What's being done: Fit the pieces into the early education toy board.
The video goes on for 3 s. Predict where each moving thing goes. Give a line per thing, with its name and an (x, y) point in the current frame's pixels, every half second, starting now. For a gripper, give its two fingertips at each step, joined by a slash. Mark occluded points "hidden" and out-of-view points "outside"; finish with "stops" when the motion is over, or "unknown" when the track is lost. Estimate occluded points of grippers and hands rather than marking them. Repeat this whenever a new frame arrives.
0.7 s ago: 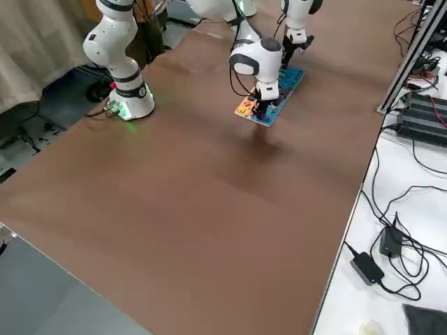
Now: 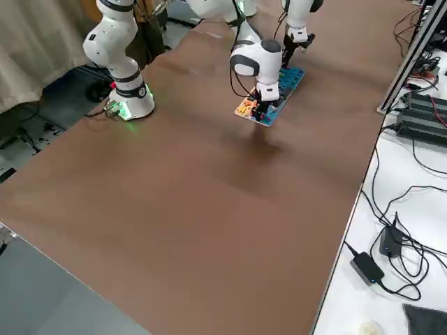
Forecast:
left gripper: (258, 121)/(265, 113) (259, 119)/(270, 108) (260, 117)/(274, 104) (258, 113)/(276, 98) (247, 104)/(267, 87) (237, 93)/(259, 75) (230, 77)/(251, 61)
right gripper: (284, 68)/(288, 61) (302, 46)/(307, 39) (321, 25)/(327, 18) (336, 7)/(342, 0) outside outside outside

